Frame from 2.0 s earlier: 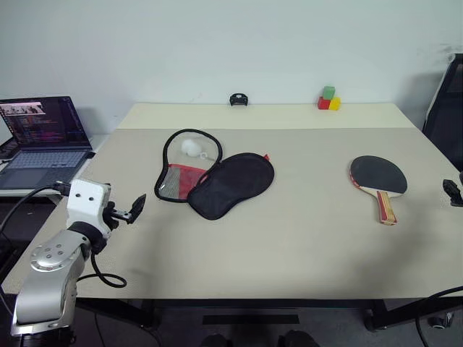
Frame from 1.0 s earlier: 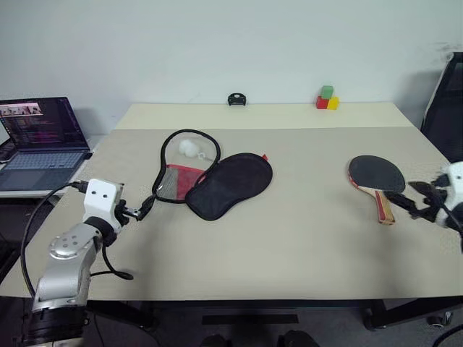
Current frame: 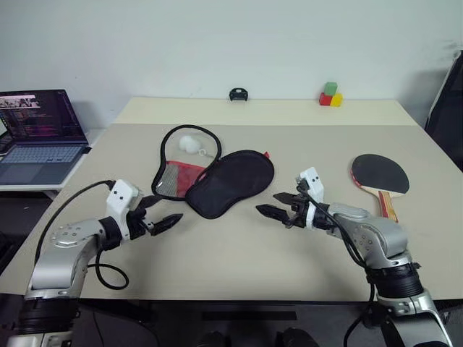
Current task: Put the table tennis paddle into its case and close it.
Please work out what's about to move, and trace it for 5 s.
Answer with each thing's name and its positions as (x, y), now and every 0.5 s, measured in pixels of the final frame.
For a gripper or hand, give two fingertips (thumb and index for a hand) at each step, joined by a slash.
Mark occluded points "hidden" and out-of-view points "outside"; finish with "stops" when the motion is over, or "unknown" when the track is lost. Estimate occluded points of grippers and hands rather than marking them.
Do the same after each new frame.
black and red paddle case: (211, 173) (211, 172) (211, 171) (213, 170) (221, 170) (234, 171) stops
white plush zipper charm: (190, 145) (188, 145) (188, 145) (190, 145) (196, 145) (205, 146) (203, 148) stops
left gripper: (183, 214)/(163, 197) (213, 213)/(196, 201) (210, 211)/(193, 206) (210, 196)/(201, 194) (217, 192)/(214, 191) (238, 197)/(234, 195) (239, 210)/(230, 207) (234, 225)/(220, 220) (210, 185)/(195, 174) (193, 167)/(176, 158) (197, 169)/(181, 159)
right gripper: (255, 207)/(273, 195) (277, 197)/(294, 183) (281, 201)/(295, 184) (281, 201)/(295, 184) (282, 201)/(296, 185) (286, 201)/(301, 185) (288, 201)/(304, 185) (289, 200)/(305, 185) (271, 188)/(289, 176) (265, 189)/(283, 178) (269, 188)/(279, 182)

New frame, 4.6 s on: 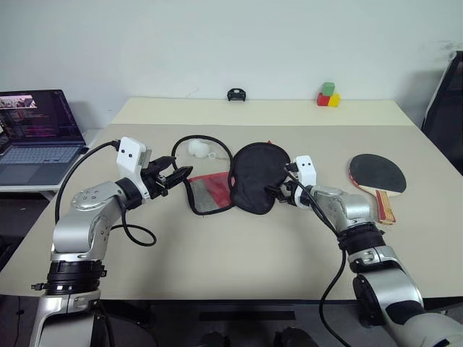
black and red paddle case: (231, 174) (236, 175) (243, 177) (265, 183) (279, 187) (278, 188) (278, 188) (276, 187) (273, 185) (279, 185) (281, 187)
white plush zipper charm: (199, 148) (202, 149) (208, 151) (227, 156) (238, 160) stops
left gripper: (193, 167)/(176, 158) (198, 169)/(182, 159) (208, 173)/(192, 162) (233, 178)/(219, 166) (246, 180)/(234, 166) stops
right gripper: (264, 188)/(279, 179) (270, 188)/(279, 183) (278, 191)/(282, 188) (300, 199)/(304, 196) (317, 202)/(320, 199) (316, 202)/(319, 199) (315, 199)/(318, 196) (312, 194)/(316, 191) (310, 184)/(314, 180) (320, 173)/(328, 165) (326, 175)/(342, 160)

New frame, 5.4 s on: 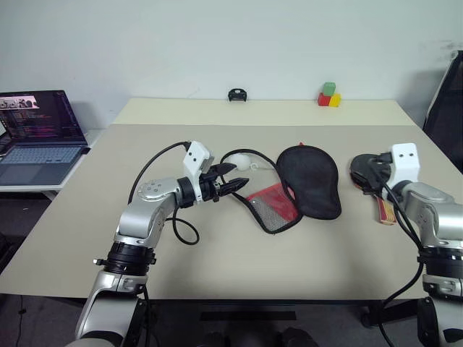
table tennis paddle: (379, 181) (376, 181) (372, 180) (367, 180) (373, 173) (347, 152) (307, 161) (304, 167) (309, 172) stops
left gripper: (250, 179)/(237, 166) (253, 177)/(241, 163) (256, 176)/(245, 161) (255, 176)/(243, 160) (239, 177)/(226, 162) (237, 177)/(224, 163) (237, 178)/(224, 163) (235, 178)/(222, 163) (235, 179)/(222, 163) (234, 178)/(221, 164) (228, 180)/(214, 168)
right gripper: (350, 174)/(368, 160) (355, 184)/(372, 171) (359, 193)/(375, 182) (367, 200)/(378, 194) (372, 192)/(381, 187) (348, 174)/(358, 171) (308, 182)/(318, 179) (308, 187)/(318, 183) (312, 191)/(323, 186) (307, 188)/(325, 179) (307, 181)/(328, 166)

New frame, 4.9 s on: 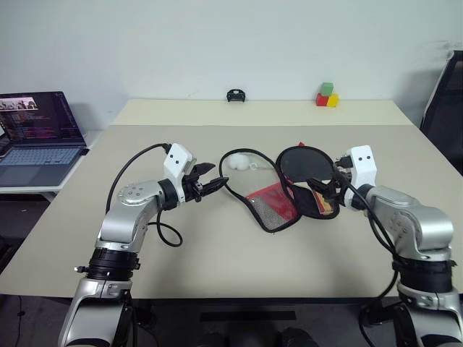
black and red paddle case: (280, 187) (280, 187) (286, 185) (301, 183) (313, 181) (313, 181) (313, 181) (313, 181) (303, 180) (295, 186) (277, 206)
table tennis paddle: (310, 174) (310, 174) (310, 174) (311, 175) (313, 175) (313, 175) (313, 175) (313, 175) (303, 174) (295, 181) (277, 199)
left gripper: (229, 178)/(216, 165) (222, 189)/(209, 178) (243, 187)/(229, 178) (290, 175)/(276, 162) (324, 162)/(309, 148) (297, 164)/(283, 151) (271, 166)/(256, 153) (249, 167)/(234, 154) (246, 167)/(232, 154) (228, 198)/(216, 183) (223, 223)/(213, 205)
right gripper: (306, 180)/(328, 166) (309, 183)/(330, 169) (317, 182)/(338, 170) (336, 179)/(359, 168) (351, 176)/(376, 167) (341, 180)/(366, 173) (332, 184)/(355, 179) (323, 187)/(346, 184) (314, 187)/(329, 185) (305, 196)/(314, 195) (285, 217)/(291, 216)

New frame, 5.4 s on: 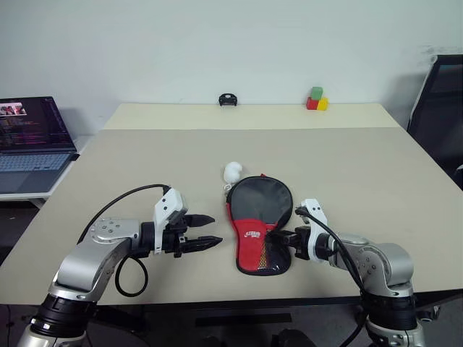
black and red paddle case: (260, 223) (256, 237) (256, 241) (261, 242) (263, 242) (261, 242) (260, 241) (258, 241) stops
table tennis paddle: (260, 215) (257, 228) (257, 231) (262, 232) (264, 232) (262, 232) (260, 232) (258, 231) stops
white plush zipper charm: (233, 173) (231, 181) (231, 184) (237, 183) (239, 183) (238, 182) (236, 182) (234, 182) (239, 183) (234, 183) (240, 178)
left gripper: (223, 239)/(215, 220) (222, 242)/(214, 223) (222, 244)/(215, 225) (221, 244)/(214, 225) (217, 226)/(208, 209) (215, 200)/(202, 186) (229, 196)/(213, 182) (242, 191)/(224, 178) (250, 189)/(233, 177) (241, 186)/(232, 180) (245, 181)/(238, 175)
right gripper: (265, 236)/(271, 234) (263, 248)/(268, 246) (261, 252)/(267, 248) (278, 252)/(292, 245) (273, 233)/(290, 220) (248, 215)/(265, 196) (245, 218)/(262, 201) (241, 221)/(260, 205) (240, 222)/(260, 208) (244, 224)/(263, 209) (245, 225)/(264, 210)

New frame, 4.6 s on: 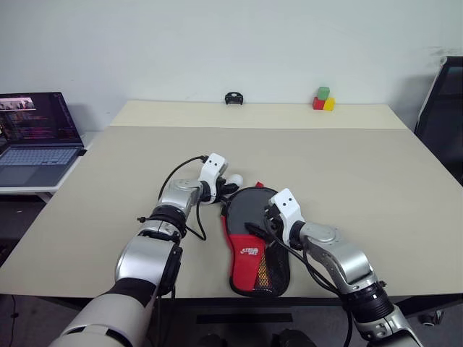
black and red paddle case: (255, 240) (255, 240) (259, 241) stops
table tennis paddle: (256, 231) (256, 231) (260, 231) stops
white plush zipper charm: (233, 184) (241, 177) (243, 173) (246, 166) hidden hidden hidden (275, 183) stops
left gripper: (239, 186)/(231, 180) (247, 180)/(239, 174) (246, 176)/(240, 170) (248, 170)/(242, 165) (268, 171)/(263, 166) (282, 181)/(277, 177) (291, 194)/(279, 177) (273, 170)/(248, 155) (262, 170)/(235, 154) (264, 193)/(243, 173) (267, 216)/(251, 193)
right gripper: (245, 224)/(264, 209) (245, 225)/(263, 210) (247, 227)/(265, 213) (247, 230)/(265, 216) (249, 235)/(267, 220) (251, 237)/(270, 222) (247, 237)/(265, 222) (249, 238)/(268, 221) (255, 229)/(275, 212) (262, 206)/(281, 192) (268, 183)/(288, 171)
human hand: outside outside outside outside (6, 116)/(25, 131) (4, 150)/(39, 158) outside outside outside outside outside

